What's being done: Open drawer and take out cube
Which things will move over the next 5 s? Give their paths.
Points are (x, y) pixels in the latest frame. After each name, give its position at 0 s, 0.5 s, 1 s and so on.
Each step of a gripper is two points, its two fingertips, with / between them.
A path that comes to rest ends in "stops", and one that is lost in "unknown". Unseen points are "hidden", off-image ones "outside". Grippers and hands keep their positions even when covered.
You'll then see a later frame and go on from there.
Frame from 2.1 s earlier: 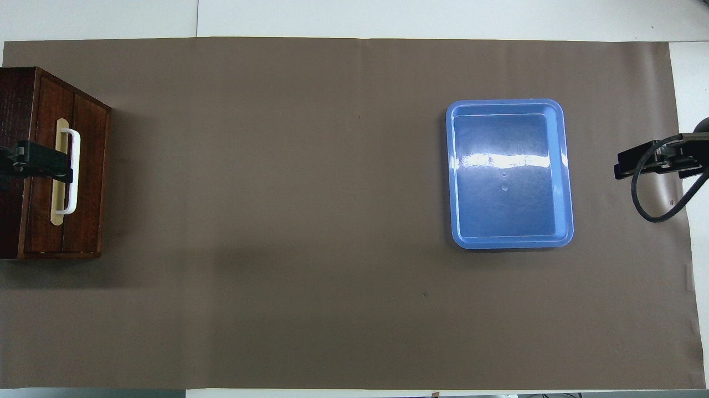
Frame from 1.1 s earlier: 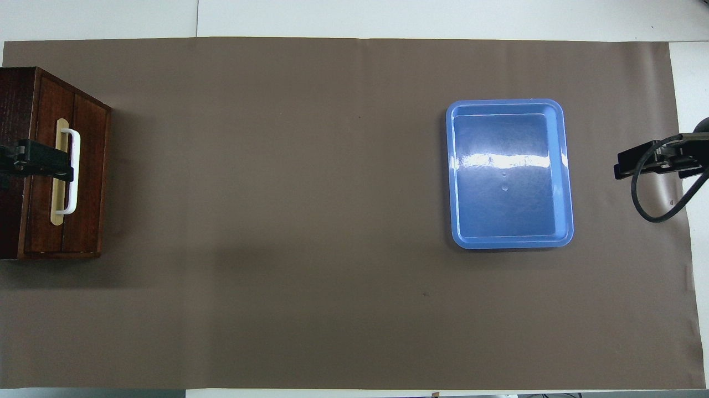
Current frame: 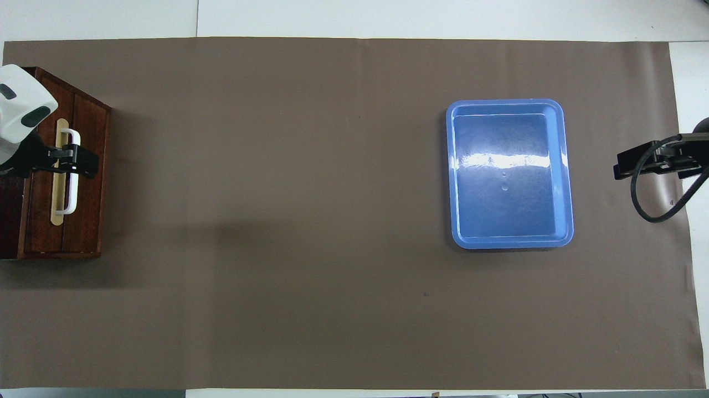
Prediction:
wooden drawer with white handle: (53, 163) (53, 163) (53, 163) (53, 163) (53, 163) (53, 163) (53, 163) (59, 164) (75, 164) (89, 163) (95, 161)
robot's left gripper: (87, 172)/(25, 172) (113, 175)/(56, 175) (120, 176)/(66, 172) (118, 172)/(64, 165) (116, 173)/(64, 166) (119, 176)/(68, 170) (122, 175)/(72, 169) (137, 171)/(87, 168) (168, 169)/(120, 167) (203, 172)/(157, 170) (215, 174)/(169, 172)

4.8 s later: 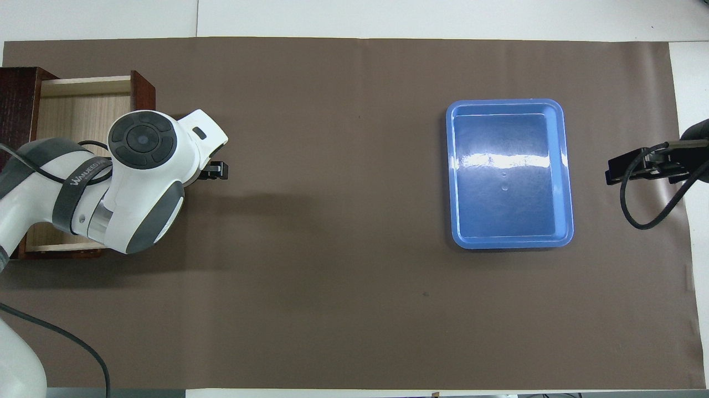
robot's left gripper: (210, 173)/(164, 171) (233, 178)/(188, 176) (233, 171)/(185, 172) (198, 142)/(144, 150) (104, 120)/(56, 146) (70, 116)/(42, 160) (85, 132)/(74, 178) (91, 146)/(82, 190) (94, 152)/(85, 197) (95, 159)/(88, 196) (95, 165)/(91, 190)
robot's right gripper: (670, 176)/(611, 177) (670, 176)/(611, 177) (670, 176)/(611, 177) (671, 175)/(612, 177) (677, 167)/(619, 170) (672, 165)/(615, 146) (647, 164)/(600, 131) (625, 169)/(595, 122) (597, 179)/(582, 128) (561, 175)/(550, 125) (511, 166)/(502, 116)

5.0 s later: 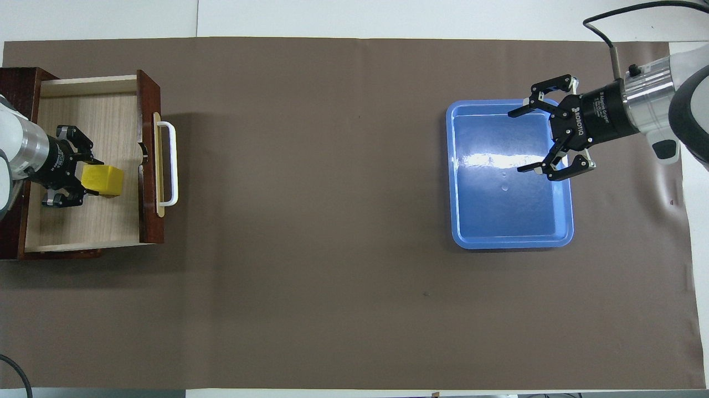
yellow cube: (103, 180) (91, 162) (107, 145) (173, 141) (238, 154) (275, 145) (293, 146) stops
robot's left gripper: (95, 165)/(91, 190) (77, 141)/(74, 169) (64, 116)/(65, 147) (165, 121)/(165, 152) (239, 141)/(240, 169) (265, 130)/(271, 157) (282, 133)/(288, 161) stops
robot's right gripper: (505, 165)/(496, 116) (449, 162)/(442, 115) (405, 167)/(401, 120) (414, 178)/(407, 131) (403, 192)/(391, 146) (408, 198)/(395, 152) (414, 201)/(401, 155) (414, 203)/(400, 157) (411, 198)/(392, 154) (401, 172)/(382, 129) (359, 183)/(341, 139)

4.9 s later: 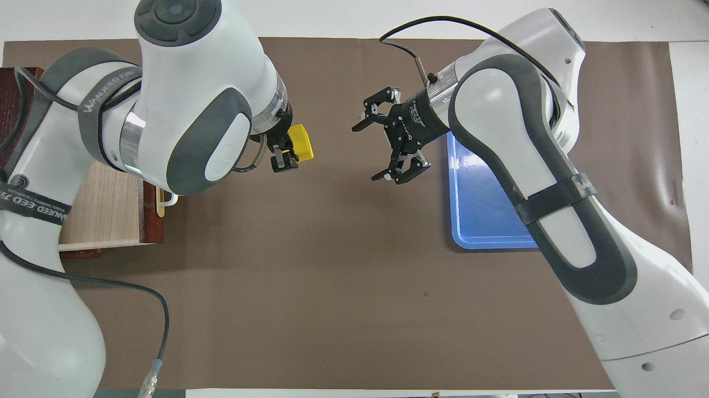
robot's right gripper: (370, 177)/(352, 133) (344, 192)/(325, 148) (340, 184)/(325, 139) (337, 181)/(323, 135) (333, 180)/(320, 134) (330, 171)/(317, 125) (326, 167)/(313, 120) (323, 169)/(309, 123) (315, 171)/(302, 125) stops

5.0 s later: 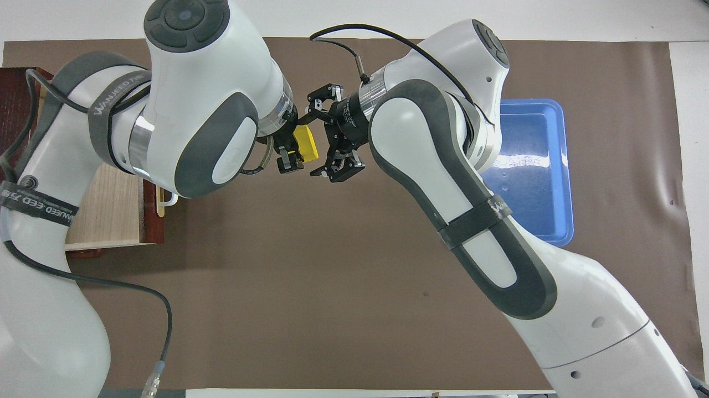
yellow cube: (299, 144) (299, 144) (300, 145) (300, 145) (300, 145) (300, 145) (300, 145) (313, 136) (365, 114) (443, 111) (504, 133)
robot's left gripper: (288, 131)/(295, 158) (288, 131)/(295, 158) (288, 131)/(296, 158) (289, 132)/(296, 159) (289, 132)/(296, 159) (285, 120)/(297, 167) (263, 117)/(274, 163) (212, 119)/(214, 164) (177, 142)/(175, 185) (159, 139)/(157, 182) (149, 139)/(146, 181)
robot's right gripper: (314, 171)/(301, 125) (315, 171)/(303, 125) (310, 165)/(302, 132) (309, 161)/(302, 133) (309, 161)/(302, 133) (308, 161)/(302, 134) (308, 161)/(302, 134) (322, 150)/(316, 123) (366, 128)/(362, 101) (446, 120)/(441, 94) (501, 145)/(498, 121)

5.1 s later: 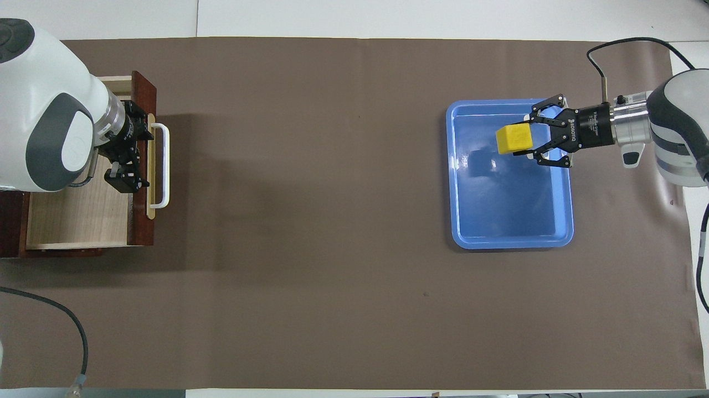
wooden drawer with white handle: (94, 160) (80, 161) (59, 162) (54, 161) stops
yellow cube: (514, 138) (518, 148) (505, 162) (502, 167) stops
robot's left gripper: (146, 139)/(143, 182) (103, 137)/(98, 181) (61, 135)/(55, 179) (47, 135)/(43, 179) (46, 135)/(42, 179) (34, 132)/(27, 180) (27, 148)/outside (92, 174)/(37, 200) (93, 198)/(36, 203) (92, 197)/(35, 199) (91, 194)/(34, 197)
robot's right gripper: (511, 150)/(508, 126) (516, 161)/(516, 138) (505, 172)/(503, 150) (501, 178)/(499, 156) (506, 180)/(503, 142) (524, 166)/(516, 121) (559, 179)/(535, 132) (608, 199)/(560, 170) (647, 193)/(588, 185) (664, 183)/(603, 180) (666, 182)/(606, 180)

